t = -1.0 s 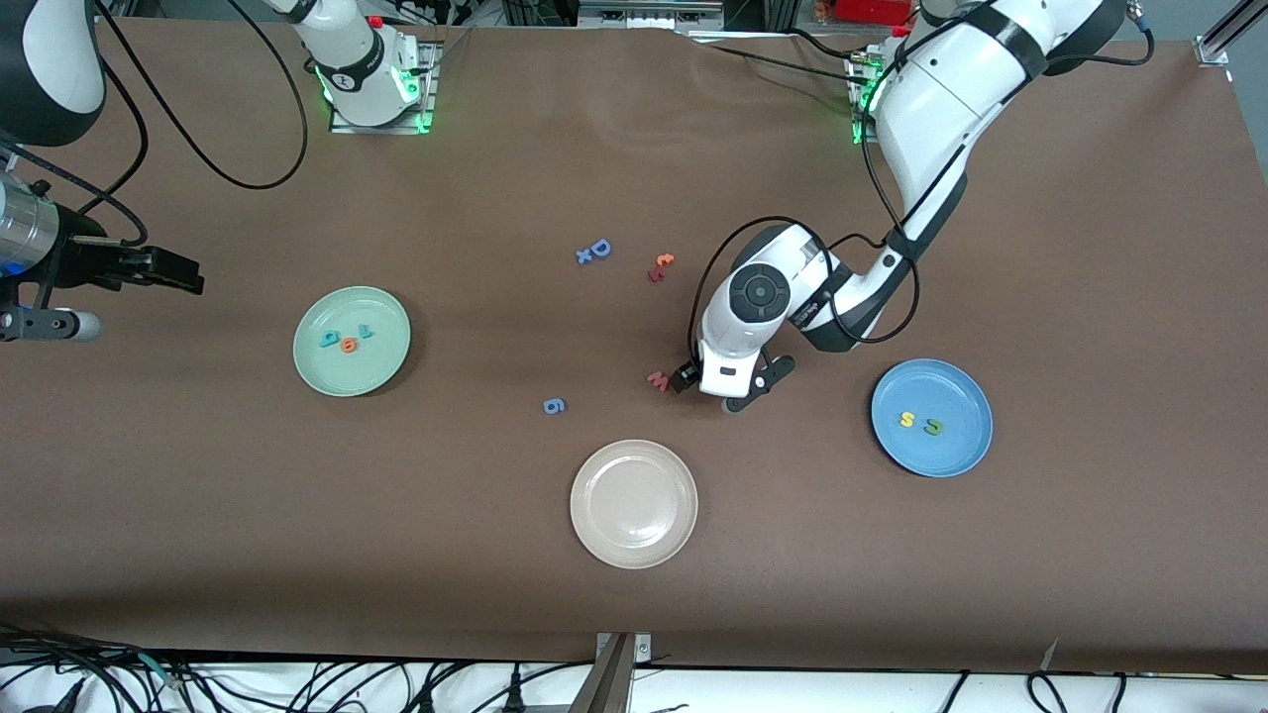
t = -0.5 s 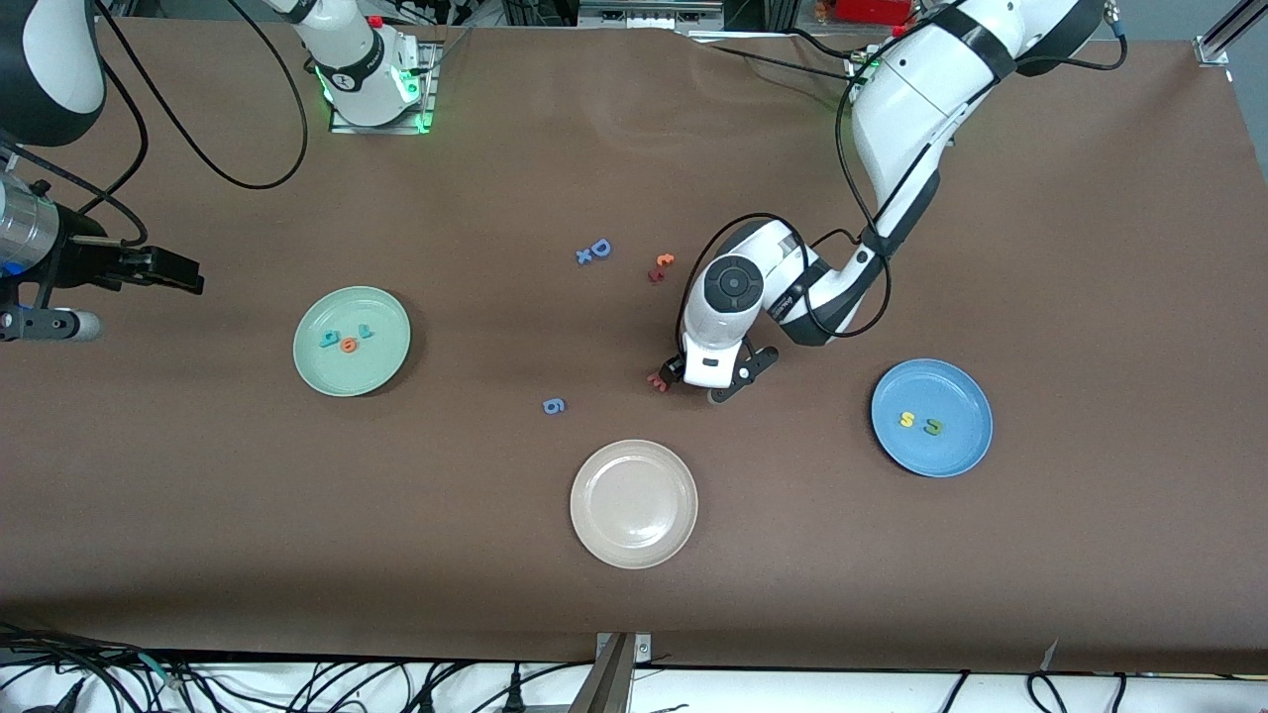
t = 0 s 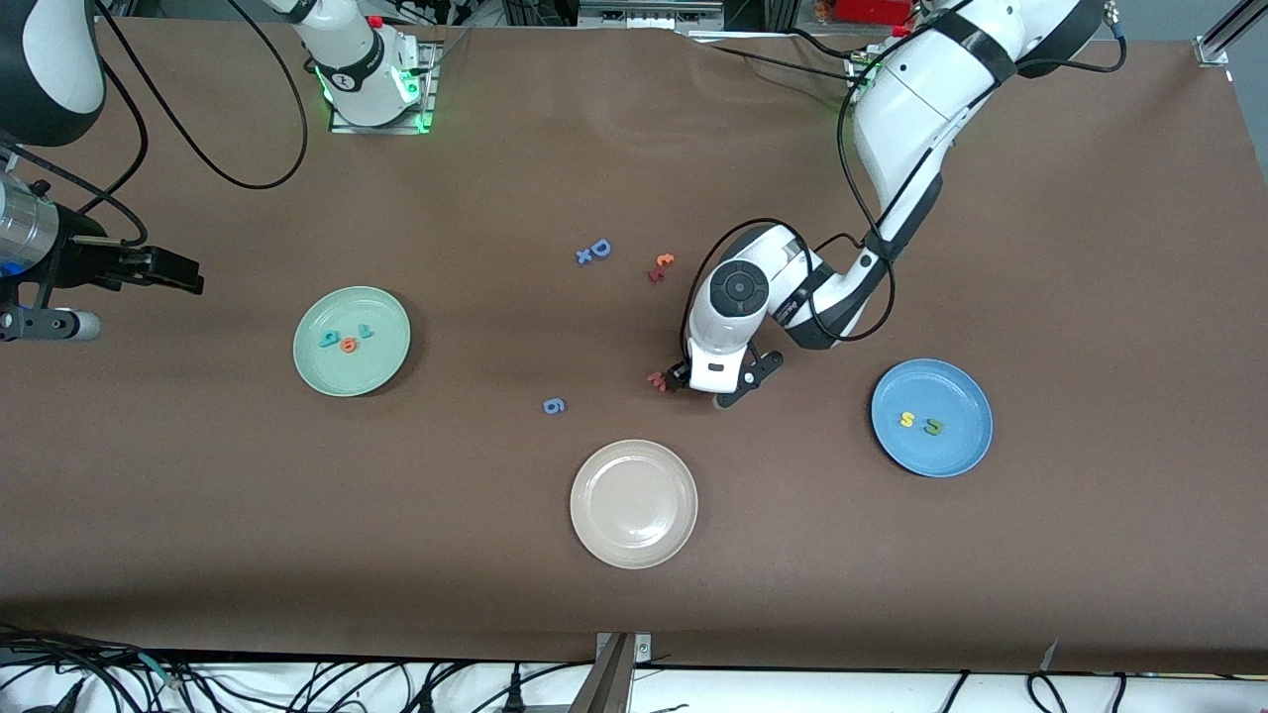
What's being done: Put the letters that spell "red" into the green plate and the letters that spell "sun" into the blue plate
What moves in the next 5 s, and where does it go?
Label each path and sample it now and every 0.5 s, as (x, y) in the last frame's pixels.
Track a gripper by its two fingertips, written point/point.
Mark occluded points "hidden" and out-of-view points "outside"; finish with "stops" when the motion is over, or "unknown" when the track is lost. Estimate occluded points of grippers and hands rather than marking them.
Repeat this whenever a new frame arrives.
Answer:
robot's left gripper: (680, 381)/(716, 353) (684, 379)/(712, 358) (688, 378)/(706, 365) (686, 373)/(698, 365) (687, 374)/(698, 366) (745, 397)/(758, 392) (833, 421)/(848, 419) (894, 424)/(910, 424) (897, 425)/(944, 426) (925, 431)/(983, 429) (967, 426)/(1029, 429)

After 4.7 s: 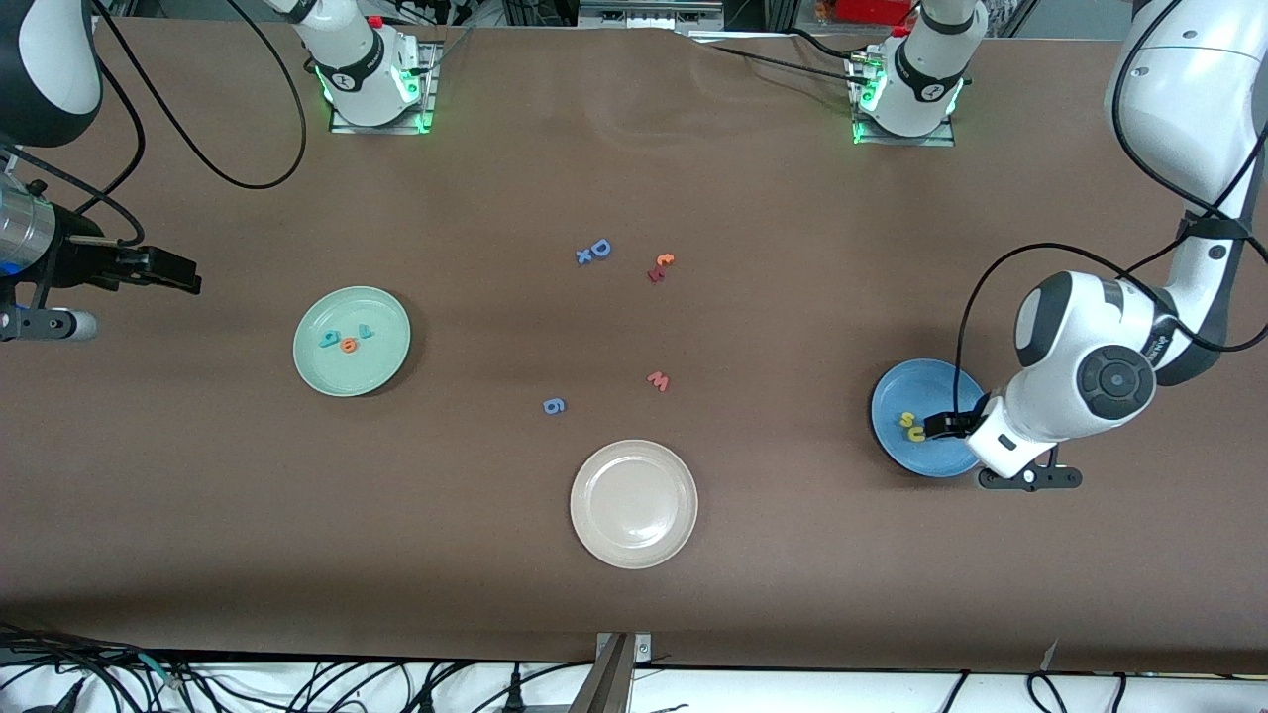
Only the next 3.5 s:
robot's left gripper: (936, 431)/(995, 430) (979, 412)/(1043, 418) (1029, 368)/(1095, 381) (1046, 305)/(1115, 315) (1051, 256)/(1126, 269) (1066, 244)/(1144, 258) (1080, 225)/(1162, 239) (1064, 236)/(1143, 251)

